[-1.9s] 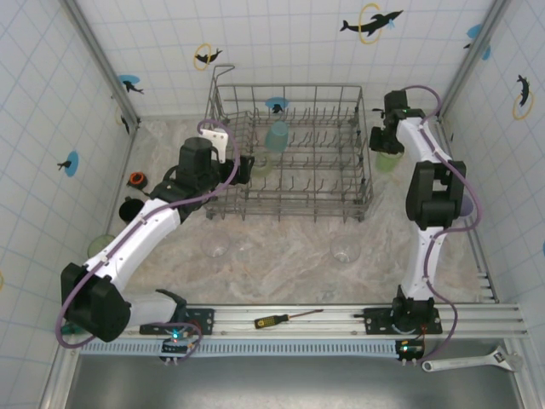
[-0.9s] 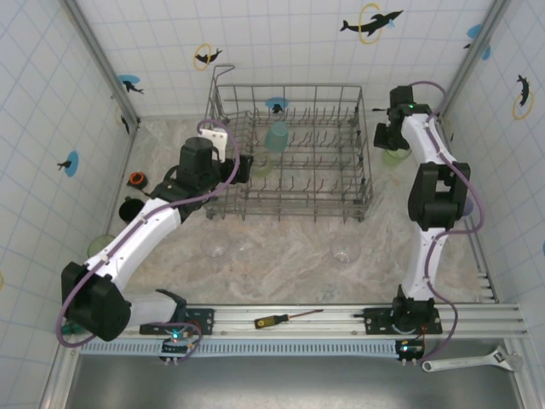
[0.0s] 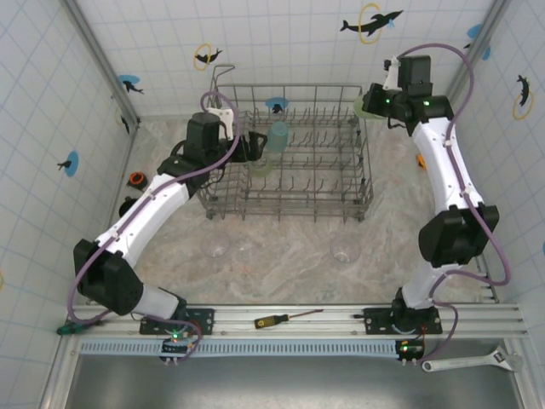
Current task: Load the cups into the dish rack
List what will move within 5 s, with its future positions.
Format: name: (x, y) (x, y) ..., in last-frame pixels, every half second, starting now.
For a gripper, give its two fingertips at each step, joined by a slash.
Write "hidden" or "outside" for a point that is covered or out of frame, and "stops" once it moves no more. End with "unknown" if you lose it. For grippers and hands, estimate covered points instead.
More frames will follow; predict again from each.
small translucent green cup: (372, 107) (353, 108) (333, 115) (322, 118) (318, 118) (316, 120) (318, 120) (322, 123) (317, 118) (319, 112) (313, 117)
robot's left gripper: (238, 140)/(265, 139) (253, 136)/(276, 128) (275, 130)/(290, 117) (285, 127)/(295, 111) (297, 124)/(305, 108) (305, 122)/(311, 106) (308, 115)/(311, 104) (313, 118)/(318, 108) (303, 113)/(314, 105) (304, 92)/(322, 90) (301, 105)/(320, 107)
robot's right gripper: (366, 99)/(367, 99) (346, 110)/(347, 111) (336, 115)/(336, 115) (328, 112)/(328, 113) (325, 115)/(325, 115) (323, 116)/(323, 116) (327, 118)/(327, 118) (330, 117)/(330, 119) (338, 117)/(344, 124) (356, 135)/(375, 140) (367, 145)/(391, 150)

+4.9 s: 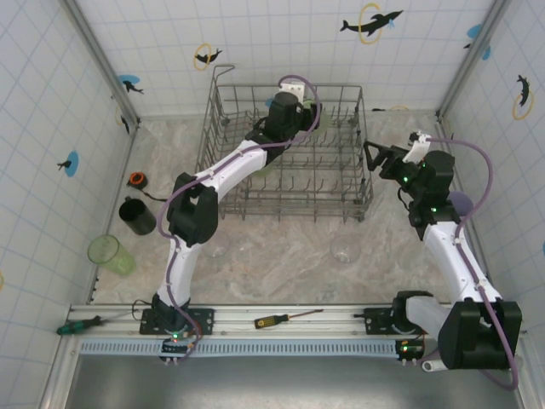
small translucent green cup: (314, 117) (310, 119) (307, 124) (307, 131) (308, 135) (308, 140) stops
robot's left gripper: (302, 105)/(321, 107) (300, 105)/(319, 108) (300, 113)/(318, 116) (301, 118)/(319, 123) (302, 122)/(320, 127) (304, 121)/(321, 129) (307, 122)/(332, 135) (300, 89)/(331, 100) (268, 119)/(300, 128) (248, 149)/(280, 157) (246, 163)/(277, 171)
robot's right gripper: (366, 143)/(390, 148) (367, 146)/(392, 151) (367, 148)/(391, 153) (366, 151)/(390, 156) (365, 151)/(389, 157) (365, 152)/(388, 157) (364, 152)/(387, 158) (362, 150)/(385, 157) (362, 161)/(386, 172) (378, 150)/(409, 162) (402, 163)/(436, 175)

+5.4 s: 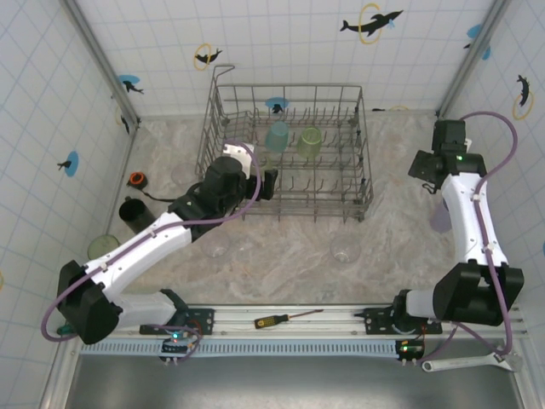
lavender cup: (450, 212) (450, 212) (450, 212) (451, 211) (448, 193) (427, 167) (400, 143) (375, 124) (358, 118) (352, 120) (350, 117)
robot's left gripper: (245, 166)/(276, 173) (248, 166)/(279, 170) (249, 167)/(280, 171) (250, 166)/(280, 170) (250, 165)/(280, 169) (250, 159)/(281, 162) (260, 145)/(291, 146) (286, 122)/(316, 119) (308, 111)/(332, 102) (318, 111)/(335, 97) (323, 106)/(337, 91)
robot's right gripper: (422, 169)/(457, 182) (433, 185)/(461, 197) (434, 191)/(451, 199) (437, 198)/(442, 200) (436, 192)/(437, 193) (419, 158)/(420, 159) (404, 129)/(405, 130) (384, 121)/(385, 121) (368, 119)/(368, 119) (363, 121)/(363, 121) (359, 119)/(359, 119)

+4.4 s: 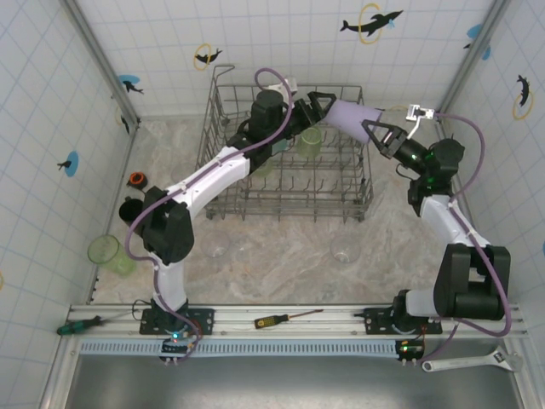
lavender cup: (353, 120) (350, 118) (348, 115) (346, 112) (348, 108) (347, 103) (340, 104) (337, 111) (339, 119) (341, 127) (342, 134)
robot's left gripper: (316, 112)/(335, 98) (323, 107)/(337, 91) (323, 111)/(336, 96) (327, 106)/(334, 94) (334, 107)/(340, 96) (332, 91)/(342, 82) (317, 88)/(333, 83) (323, 98)/(341, 99) (329, 106)/(348, 110) (331, 113)/(349, 119) (335, 120)/(353, 128)
robot's right gripper: (364, 121)/(364, 121) (360, 119)/(360, 119) (360, 117)/(360, 117) (356, 117)/(356, 117) (357, 115)/(361, 116) (378, 124)/(394, 132) (388, 135)/(411, 143) (389, 140)/(414, 148) stops

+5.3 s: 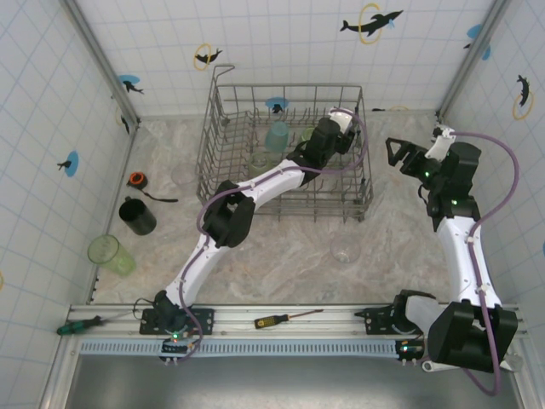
robot's left gripper: (335, 120)/(353, 128) (336, 116)/(359, 126) (334, 120)/(361, 133) (325, 95)/(358, 107) (288, 112)/(323, 120) (217, 124)/(253, 119) (155, 144)/(187, 130) (138, 179)/(166, 162) (133, 198)/(159, 182) (134, 211)/(155, 198) (143, 207)/(149, 203)
robot's right gripper: (388, 140)/(412, 149) (388, 140)/(412, 149) (388, 140)/(412, 148) (385, 140)/(407, 150) (368, 147)/(389, 156) (357, 150)/(379, 157) (350, 152)/(372, 159) (348, 153)/(370, 160) (341, 151)/(363, 157) (330, 149)/(354, 154) (325, 148)/(350, 152)

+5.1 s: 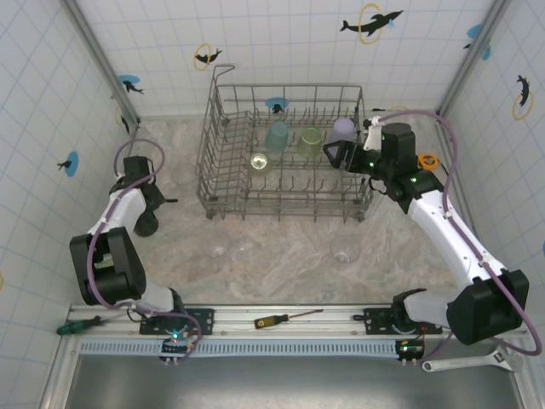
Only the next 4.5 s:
black mug: (140, 218) (139, 216) (137, 203) (135, 190) (138, 168) (145, 135) (170, 108) (202, 106) (236, 109) (270, 112)
robot's left gripper: (144, 207)/(148, 205) (146, 206)/(148, 204) (146, 202)/(147, 202) (143, 183)/(145, 182) (145, 162)/(146, 162) (147, 130)/(148, 129) (165, 106)/(165, 105) (208, 98)/(208, 97) (252, 103)/(252, 103) (268, 111)/(269, 111)
robot's right gripper: (325, 148)/(350, 152) (324, 149)/(349, 152) (326, 158)/(351, 162) (326, 159)/(351, 163) (325, 158)/(349, 162) (323, 157)/(347, 161) (319, 157)/(342, 161) (309, 148)/(327, 153) (304, 137)/(317, 144) (302, 129)/(308, 140)

